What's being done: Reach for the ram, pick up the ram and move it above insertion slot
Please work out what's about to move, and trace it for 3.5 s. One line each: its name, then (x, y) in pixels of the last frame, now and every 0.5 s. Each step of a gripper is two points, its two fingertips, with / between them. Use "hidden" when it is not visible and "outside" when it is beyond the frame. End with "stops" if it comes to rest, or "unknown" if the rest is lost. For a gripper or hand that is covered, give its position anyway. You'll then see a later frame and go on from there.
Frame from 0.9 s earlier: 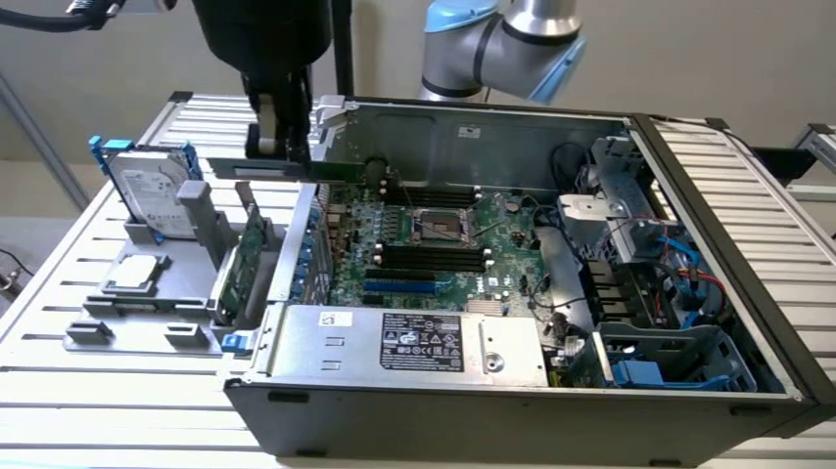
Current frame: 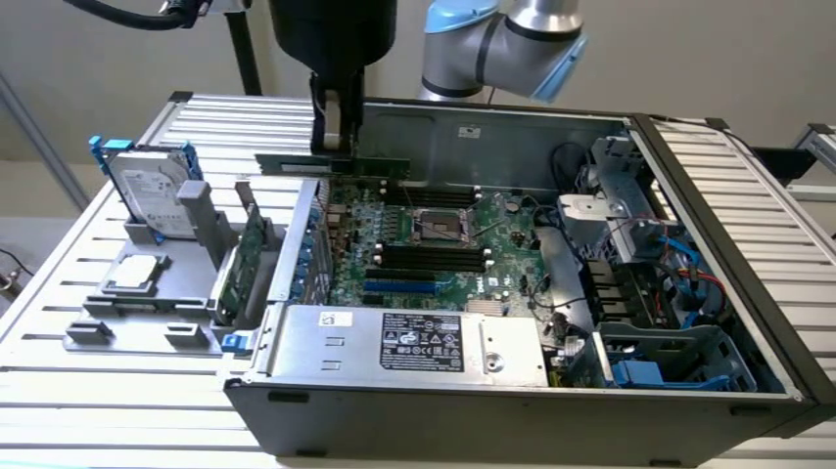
green RAM stick: (333, 167) (349, 163) (365, 159) (381, 154) (393, 151) (403, 147) (412, 144) (421, 142)
gripper: (359, 164)/(359, 167) (379, 161)/(379, 164) (393, 157)/(393, 160) (406, 153)/(406, 156) (416, 150)/(417, 152) (425, 146)/(425, 149) (432, 144)/(432, 146) (440, 142)/(441, 144)

